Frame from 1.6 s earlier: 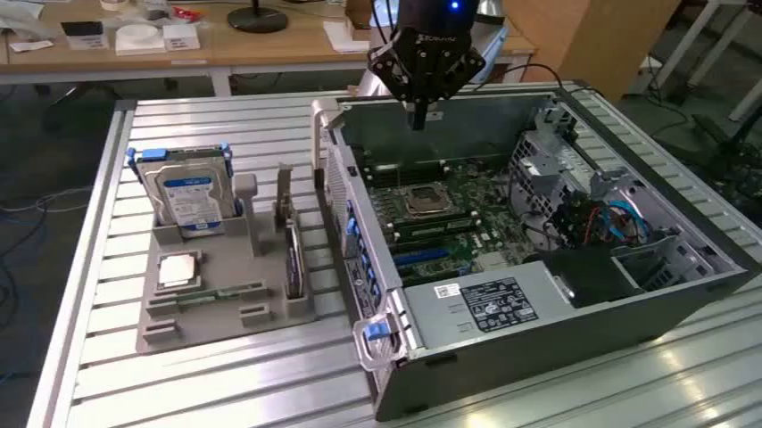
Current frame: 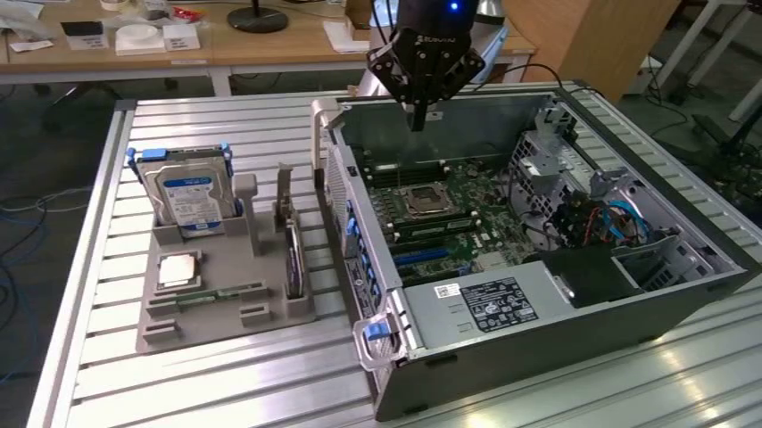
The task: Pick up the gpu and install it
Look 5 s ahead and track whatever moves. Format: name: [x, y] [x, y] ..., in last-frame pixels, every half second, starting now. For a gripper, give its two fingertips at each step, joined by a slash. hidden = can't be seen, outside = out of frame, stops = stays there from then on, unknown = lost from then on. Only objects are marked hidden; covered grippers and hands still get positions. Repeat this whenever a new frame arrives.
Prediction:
gripper: [413, 126]/[412, 126] [409, 127]/[409, 127] [406, 127]/[406, 127] [400, 127]/[400, 127] [397, 126]/[396, 126] [395, 126]/[395, 126] [393, 126]/[392, 126] [390, 126]/[390, 126] [386, 126]/[385, 126] [380, 126]/[380, 126] [375, 126]/[374, 126]

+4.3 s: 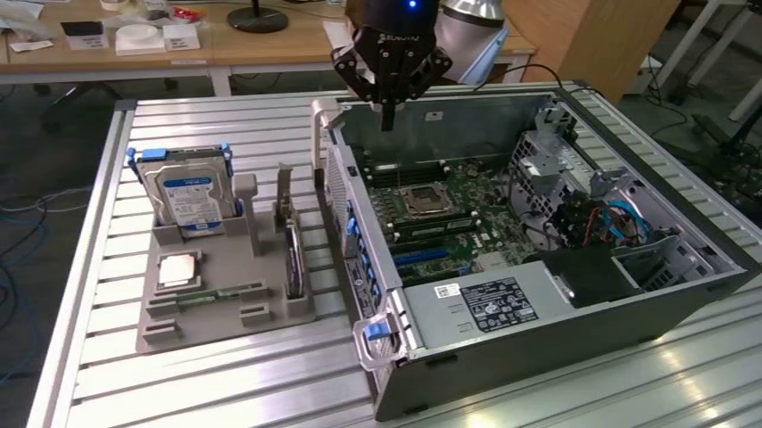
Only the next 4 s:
gripper: [382, 126]/[382, 126] [377, 126]/[376, 126] [372, 126]/[372, 126] [367, 126]/[367, 126] [363, 126]/[362, 126] [356, 126]/[356, 126] [348, 127]/[348, 127] [340, 127]/[340, 127] [333, 127]/[332, 127]

